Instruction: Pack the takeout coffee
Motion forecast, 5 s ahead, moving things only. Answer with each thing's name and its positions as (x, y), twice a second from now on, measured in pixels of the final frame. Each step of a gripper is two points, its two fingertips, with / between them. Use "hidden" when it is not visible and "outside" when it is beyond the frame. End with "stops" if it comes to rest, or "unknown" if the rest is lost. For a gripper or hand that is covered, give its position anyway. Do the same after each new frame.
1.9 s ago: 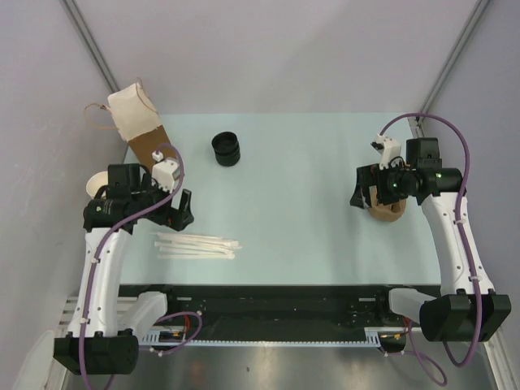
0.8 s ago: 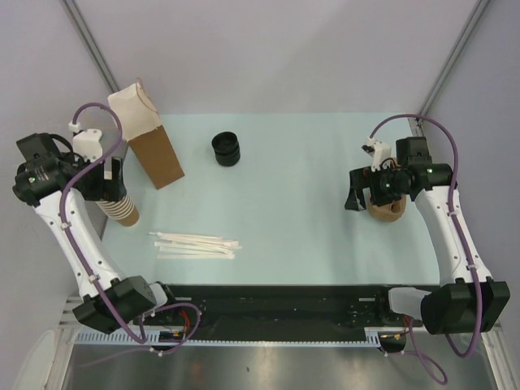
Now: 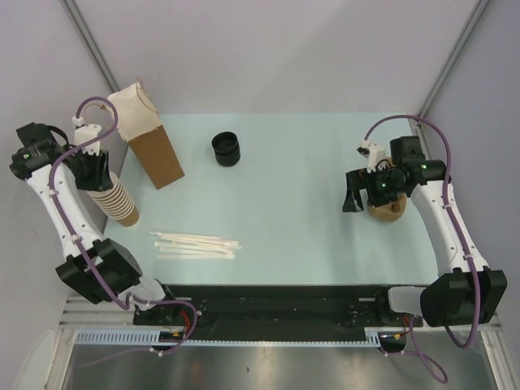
brown paper cup: (106, 191) (106, 191) (106, 191) (103, 192) (103, 187) (96, 175) (119, 142) hidden hidden hidden hidden
robot's left gripper: (100, 184)/(112, 186) (105, 186)/(113, 187) (108, 188)/(112, 188) (111, 187)/(111, 187) (111, 182)/(111, 182) (102, 171)/(102, 171) (116, 136)/(116, 136) (223, 174)/(223, 174) (267, 200)/(267, 200) (283, 219)/(283, 219) (286, 227)/(286, 227)
robot's right gripper: (344, 209)/(367, 203) (344, 209)/(367, 203) (344, 209)/(366, 203) (344, 209)/(367, 203) (344, 209)/(366, 203) (343, 209)/(366, 203) (343, 209)/(366, 203) (344, 208)/(367, 202) (349, 206)/(372, 201) (356, 202)/(380, 199) (355, 202)/(379, 199)

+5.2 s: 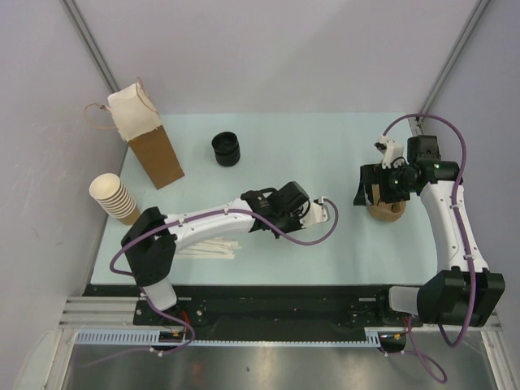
robot's left gripper: (286, 225)/(287, 228) (287, 202)/(294, 227) (231, 153)/(252, 179) (216, 158)/(239, 173) (231, 134)/(241, 140) (229, 135)/(237, 138) (230, 140)/(238, 143) (232, 142)/(238, 144) stops

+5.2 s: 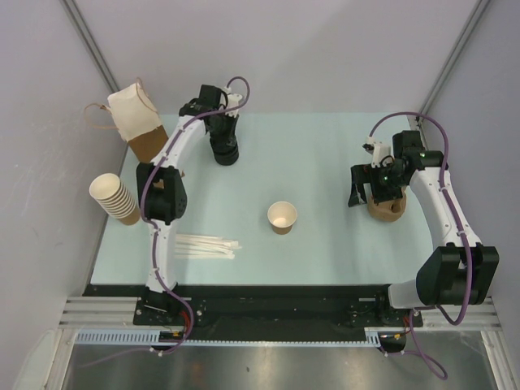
black cup lid: (223, 142) (224, 140) (226, 140) (235, 148) (261, 178) (272, 194) (270, 190) (269, 193) (270, 197) (271, 199) (271, 201)
robot's left gripper: (235, 144)/(235, 144) (235, 139)/(237, 140) (232, 130)/(232, 130) (241, 157)/(241, 157) (261, 197)/(261, 197) (266, 196)/(266, 196) (257, 199)/(257, 199) (256, 203)/(256, 203) (258, 208)/(258, 208) (260, 212)/(260, 212) (261, 213)/(261, 213)
robot's right gripper: (350, 204)/(374, 201) (350, 204)/(374, 201) (349, 204)/(373, 201) (350, 179)/(371, 172) (349, 190)/(367, 153) (329, 192)/(341, 162) (293, 217)/(298, 200) (278, 205)/(283, 193) (283, 197)/(288, 188) (281, 195)/(284, 189) (279, 197)/(282, 192)

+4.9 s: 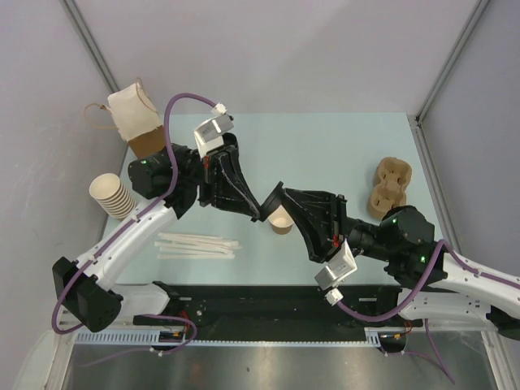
black cup lid: (271, 202) (271, 200) (285, 185) (297, 191) (292, 202) (287, 206) (284, 211) stops
robot's left gripper: (261, 213)/(261, 213) (271, 205)/(256, 218) (247, 145)/(254, 166) (215, 160)/(238, 170) (233, 203)/(251, 205) (244, 207)/(256, 207) stops
robot's right gripper: (279, 198)/(283, 191) (281, 196)/(281, 196) (298, 170)/(298, 170) (305, 184)/(305, 184) (301, 191)/(301, 191) (293, 196)/(293, 196) (292, 202)/(292, 202) stops

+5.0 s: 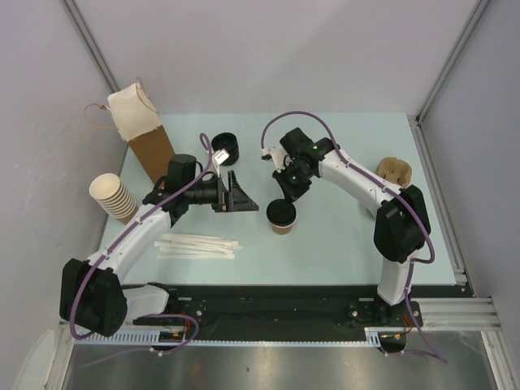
robot's left gripper: (246, 208)/(258, 207) (246, 208)/(258, 207) (247, 208)/(258, 207) (247, 208)/(258, 207) (247, 209)/(258, 207) (247, 209)/(258, 207) (247, 209)/(258, 207) (247, 209)/(258, 207) (247, 209)/(258, 207) (248, 207)/(259, 206) (270, 210)/(273, 210)
robot's right gripper: (288, 202)/(288, 202) (288, 202)/(288, 202) (290, 201)/(290, 201) (289, 203)/(289, 203) (289, 203)/(289, 203) (287, 205)/(287, 205) (289, 204)/(289, 203) (288, 204)/(289, 204) (287, 205)/(290, 203) (287, 196)/(293, 191) (291, 199)/(291, 199)

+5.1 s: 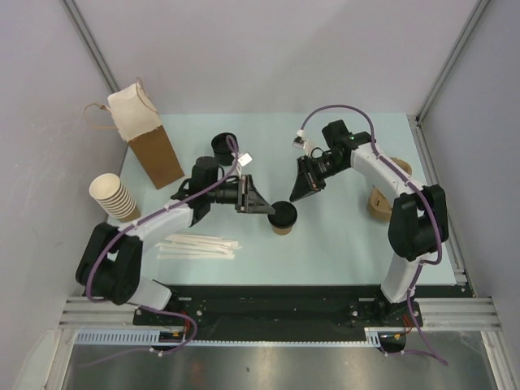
robot's left gripper: (273, 211)/(275, 211) (285, 211)/(285, 211) (287, 216)/(287, 216) (285, 217)/(285, 217) (284, 218)/(284, 218) (284, 217)/(284, 217) (284, 211)/(285, 211) (288, 218)/(288, 218) (287, 220)/(287, 220) (289, 207)/(291, 206) (267, 180)/(280, 194)
robot's right gripper: (290, 200)/(291, 200) (286, 207)/(286, 207) (287, 214)/(287, 214) (286, 215)/(286, 215) (285, 215)/(285, 215) (284, 215)/(284, 215) (284, 208)/(284, 208) (281, 209)/(281, 209) (280, 210)/(280, 210) (273, 204)/(275, 205) (302, 173)/(312, 176)

